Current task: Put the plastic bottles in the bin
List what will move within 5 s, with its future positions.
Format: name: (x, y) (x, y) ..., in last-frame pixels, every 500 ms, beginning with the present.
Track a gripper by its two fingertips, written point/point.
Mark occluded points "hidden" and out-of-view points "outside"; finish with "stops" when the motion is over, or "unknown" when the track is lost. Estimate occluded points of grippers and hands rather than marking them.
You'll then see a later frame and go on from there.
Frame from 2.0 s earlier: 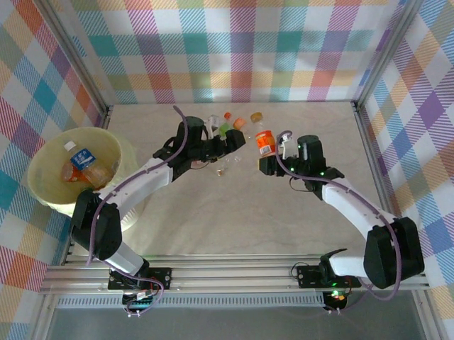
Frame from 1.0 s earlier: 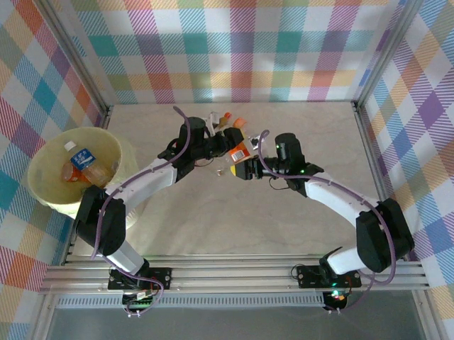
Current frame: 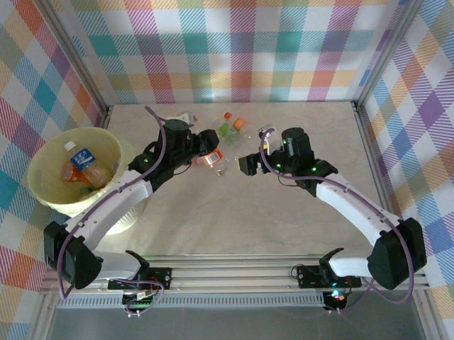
orange-label bottle with gold cap: (209, 150) (173, 159) (138, 168) (103, 176) stops
red-label cola bottle: (202, 157) (202, 157) (202, 157) (202, 157) (202, 157) (202, 157) (202, 157) (202, 157) (200, 158) (189, 157) (147, 142)
robot's left gripper: (202, 140)/(215, 136) (139, 132)/(157, 125) (73, 150)/(89, 138) (77, 159)/(96, 140) (85, 156)/(106, 133) (130, 129)/(151, 114) (181, 137)/(204, 126) (188, 159)/(206, 146) (190, 163)/(204, 152) (193, 164)/(204, 155) (189, 140)/(201, 133)
robot's right gripper: (240, 159)/(259, 149) (246, 155)/(268, 149) (246, 154)/(268, 147) (246, 153)/(268, 147) (250, 153)/(273, 147) (253, 151)/(276, 147) (259, 150)/(284, 147) (266, 154)/(291, 153) (266, 154)/(291, 154) (264, 158)/(288, 156) (256, 157)/(279, 155)

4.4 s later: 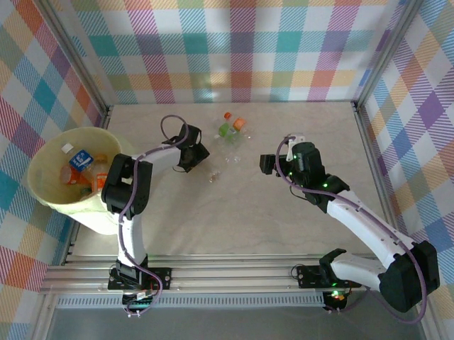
orange-label bottle with gold cap: (101, 177) (101, 177) (101, 177) (101, 177) (100, 178) (99, 178) (95, 182) (92, 184) (92, 185) (92, 185) hidden
red-label cola bottle: (198, 160) (156, 145) (113, 130) (88, 130) (87, 153) (86, 176) (82, 177) stops
robot's left gripper: (192, 164)/(203, 155) (192, 146)/(204, 139) (159, 125)/(173, 120) (55, 137)/(74, 125) (34, 163)/(51, 149) (65, 167)/(82, 155) (66, 173)/(89, 158) (69, 169)/(97, 150) (92, 152)/(114, 134) (106, 164)/(120, 141) (126, 150)/(138, 133)
robot's right gripper: (264, 157)/(289, 155) (257, 158)/(280, 156) (255, 155)/(278, 153) (252, 157)/(274, 154) (250, 156)/(272, 154) (250, 157)/(271, 154) (246, 156)/(267, 154) (246, 156)/(266, 155) (245, 155)/(266, 154) (241, 149)/(262, 148) (239, 147)/(259, 148)

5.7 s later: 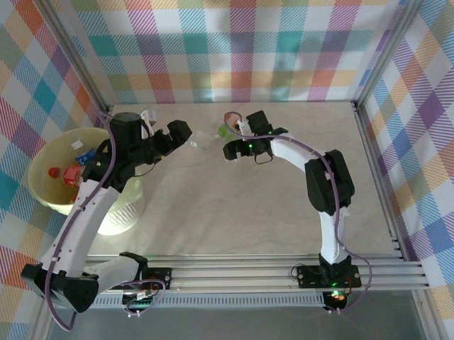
clear bottle with white cap: (227, 147) (227, 149) (229, 146) (232, 142) (226, 139) (222, 138) (207, 140) (145, 137) (94, 139) (91, 148) (94, 151)
robot's left gripper: (171, 144)/(190, 130) (169, 145)/(188, 130) (170, 148)/(189, 134) (191, 148)/(209, 137) (213, 144)/(231, 135) (222, 138)/(232, 134) (208, 137)/(219, 133) (129, 126)/(146, 120) (65, 133)/(81, 121) (70, 147)/(87, 128) (74, 147)/(94, 123)
robot's right gripper: (227, 153)/(246, 148) (222, 159)/(240, 154) (228, 163)/(240, 161) (234, 160)/(246, 158) (223, 159)/(231, 154) (220, 158)/(227, 154) (221, 160)/(232, 152) (234, 155)/(253, 143) (236, 156)/(255, 145) stops

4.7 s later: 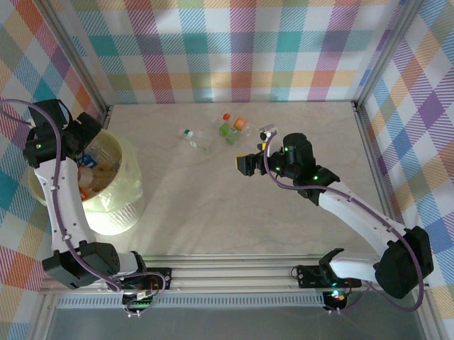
robot's left gripper: (71, 148)/(90, 126) (80, 145)/(99, 122) (91, 128)/(109, 108) (85, 142)/(104, 121) (84, 150)/(102, 127) (81, 148)/(99, 124) (110, 138)/(125, 118) (164, 132)/(180, 119) (174, 134)/(191, 122) stops
robot's right gripper: (237, 157)/(257, 147) (237, 158)/(257, 148) (236, 157)/(256, 150) (236, 158)/(256, 150) (236, 157)/(257, 150) (236, 154)/(257, 148) (237, 143)/(258, 144) (242, 131)/(261, 136) (240, 122)/(258, 116) (239, 127)/(252, 118) (239, 130)/(252, 123)

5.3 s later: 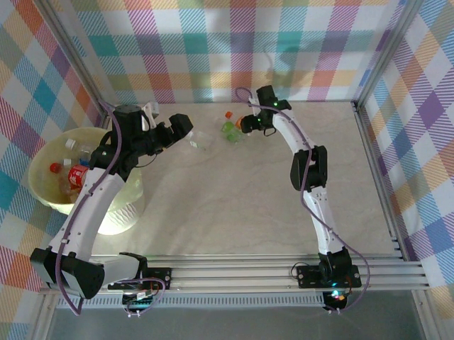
orange-label bottle with orange cap: (240, 123) (241, 124) (240, 126) (234, 130) (229, 135) (223, 136) (218, 135) (190, 137) hidden hidden hidden
robot's left gripper: (174, 136)/(191, 124) (174, 138)/(191, 125) (175, 141)/(192, 129) (193, 144)/(210, 132) (212, 142)/(228, 133) (220, 133)/(232, 127) (222, 132)/(228, 128) (188, 134)/(198, 131) (120, 129)/(136, 123) (55, 149)/(72, 140) (33, 181)/(48, 170)
robot's right gripper: (244, 129)/(260, 125) (243, 135)/(256, 132) (249, 143)/(259, 142) (256, 149)/(267, 150) (232, 157)/(238, 159) (222, 154)/(225, 156) (219, 154)/(221, 156) (224, 152)/(237, 150) (233, 154)/(252, 153) (234, 151)/(254, 150) (231, 148)/(252, 148)

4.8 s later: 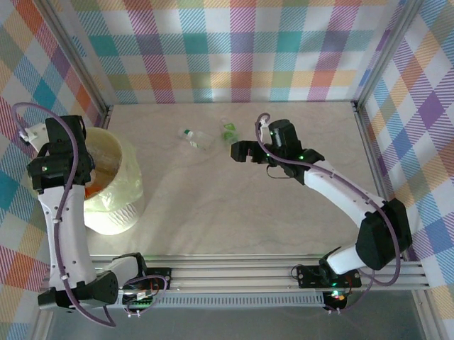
robot's left gripper: (38, 169)/(55, 160) (32, 183)/(48, 172) (29, 182)/(54, 166) (51, 174)/(76, 155) (107, 144)/(131, 126) (175, 136)/(199, 122) (197, 139)/(215, 123) (195, 143)/(211, 126) (194, 147)/(207, 132) (198, 143)/(206, 134) (195, 145)/(206, 138)
robot's right gripper: (232, 150)/(253, 150) (229, 151)/(249, 152) (229, 151)/(249, 152) (229, 151)/(249, 152) (235, 154)/(256, 155) (244, 155)/(265, 155) (250, 156)/(271, 157) (256, 160)/(278, 160) (258, 161)/(281, 160) (258, 161)/(280, 160) (251, 161)/(271, 159)

